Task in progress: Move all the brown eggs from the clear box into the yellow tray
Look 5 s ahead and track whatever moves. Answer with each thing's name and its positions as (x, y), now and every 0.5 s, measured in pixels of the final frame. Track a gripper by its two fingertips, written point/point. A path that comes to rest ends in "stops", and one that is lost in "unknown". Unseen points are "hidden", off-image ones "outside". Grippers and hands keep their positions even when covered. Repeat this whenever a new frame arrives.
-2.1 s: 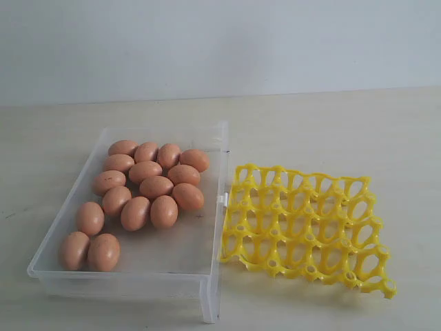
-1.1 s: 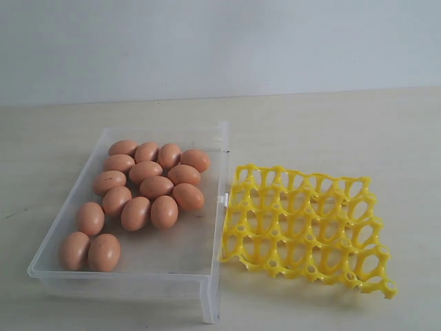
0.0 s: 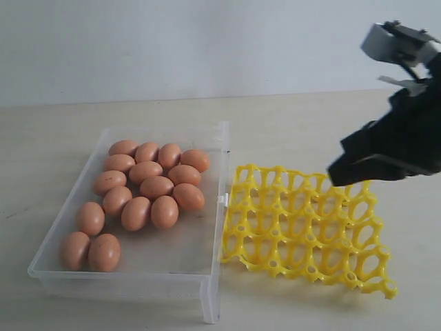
brown egg: (188, 197) (188, 197) (188, 197) (189, 197) (190, 197) (191, 199) (186, 203) (178, 205) (168, 189) (153, 156) (174, 123)
brown egg: (164, 212) (164, 212) (164, 212) (164, 213) (165, 215) (162, 220) (156, 226) (150, 231) stops
robot's right gripper: (326, 176)/(335, 174) (156, 165)/(188, 151) (127, 211)/(151, 186) (149, 175)/(173, 153) (162, 190)/(183, 168) (171, 199)/(193, 178) (171, 223)/(195, 203) (163, 219)/(187, 200) (160, 219)/(183, 201) (122, 155)/(150, 139) (128, 104)/(162, 89)

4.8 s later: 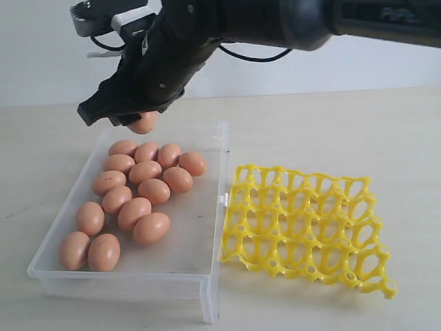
brown egg: (141, 120) (225, 128) (273, 143) (270, 162) (269, 168) (264, 171) (264, 170) (264, 170) (264, 170) (264, 170) (270, 170)
brown egg: (152, 228) (151, 230) (150, 230) (150, 230) (150, 230) (150, 230) (150, 230) (150, 230) (147, 233) (148, 234) (164, 227)
brown egg: (104, 253) (104, 253) (104, 253) (104, 253) (104, 253) (104, 253) (104, 253) (104, 253) (104, 253) (105, 253) (126, 251)
brown egg: (74, 250) (74, 250) (74, 250) (74, 250) (74, 250) (74, 250) (74, 250) (74, 250) (74, 250) (75, 251) (87, 252)
clear plastic box: (142, 218) (142, 218) (142, 218) (142, 218) (142, 218) (142, 218) (142, 218) (142, 218) (142, 218) (143, 218) (151, 217)
robot's right gripper: (112, 119)/(143, 103) (218, 97)/(251, 90) (250, 136)/(277, 132) (249, 158)/(275, 153) (248, 162)/(274, 157) (246, 162)/(276, 156) (225, 148)/(226, 147) (146, 215)/(177, 202) (131, 231)/(166, 226) (131, 239)/(166, 235) (148, 237)/(180, 228)

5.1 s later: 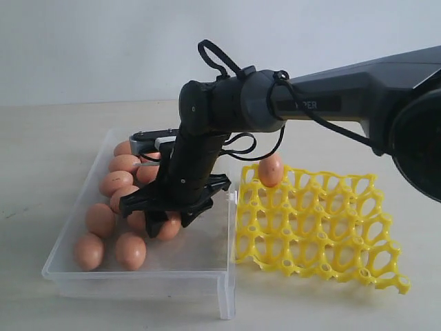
brown egg: (167, 226) (179, 215) (179, 215) (178, 216) (177, 217) hidden hidden hidden (302, 158) (301, 164) (301, 167)
brown egg: (130, 251) (127, 254) (117, 257) (117, 257) (117, 257) (115, 256) stops
brown egg: (141, 215) (143, 214) (142, 214) (142, 214) (142, 213) (144, 211) (147, 207) stops
robot's right gripper: (152, 232)/(184, 222) (163, 222)/(194, 208) (161, 220)/(195, 202) (157, 219)/(189, 198) (157, 229)/(185, 210) (146, 198)/(172, 181) (169, 140)/(201, 125) (279, 123)/(311, 119) (283, 147)/(313, 145) (282, 155)/(312, 152) (281, 158)/(310, 155)

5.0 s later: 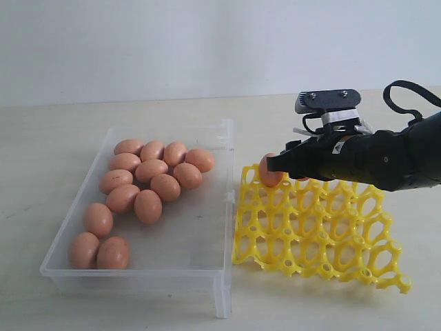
brown egg: (113, 254) (113, 254) (113, 254) (113, 254) (113, 254) (113, 254) (123, 252) (128, 183) hidden (329, 146) (328, 164)
robot's right gripper: (281, 158)/(310, 155) (281, 159)/(311, 155) (256, 123)/(288, 118) (145, 171)/(178, 159) (99, 215)/(134, 210) (92, 248)/(129, 242) (102, 253)/(134, 246) (107, 160)/(139, 147) (234, 129)/(265, 121) (311, 131)/(342, 130) (310, 154)/(339, 153)

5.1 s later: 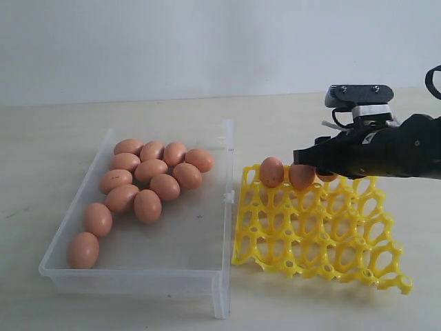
brown egg: (148, 206) (148, 206) (148, 206) (148, 206) (148, 206) (145, 211) (144, 217) (134, 181) hidden hidden hidden
brown egg: (165, 188) (165, 188) (165, 188) (165, 188) (165, 188) (164, 188) hidden (158, 190) (157, 191) (154, 194) (154, 194)
brown egg: (187, 176) (187, 176) (187, 176) (187, 176) (187, 176) (187, 177) (185, 178) (184, 178) (181, 181) (178, 184) (178, 184)
brown egg: (199, 160) (199, 160) (199, 160) (199, 160) (199, 160) (199, 161) (198, 162) (197, 162) (194, 163) (191, 164) (191, 164)
robot's right gripper: (310, 157)/(339, 156) (310, 164)/(339, 162) (310, 164)/(339, 163) (308, 137)/(347, 135) (147, 154)/(177, 144) (117, 204)/(146, 193) (127, 223)/(156, 211) (124, 210)/(151, 197) (121, 123)/(152, 109) (296, 120)/(327, 118) (336, 143)/(367, 145)

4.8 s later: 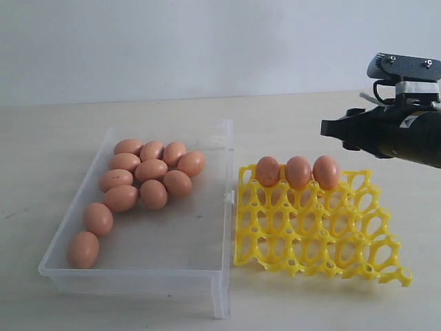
brown egg: hidden hidden (365, 168) (362, 170) (359, 172) (356, 174) (356, 174) (356, 174) hidden hidden hidden
brown egg: (121, 199) (121, 199) (121, 199) (121, 199) (121, 199) (121, 199) (121, 199) (121, 199) (118, 199) (113, 200) (110, 199)
robot's right gripper: (336, 126)/(367, 128) (335, 156)/(365, 158) (345, 158)/(375, 161) (344, 159)/(375, 162) (342, 159)/(372, 162) (339, 159)/(375, 162) (228, 134)/(256, 131) (138, 197)/(161, 186) (131, 194)/(158, 180) (134, 206)/(160, 192) (134, 205)/(158, 192)

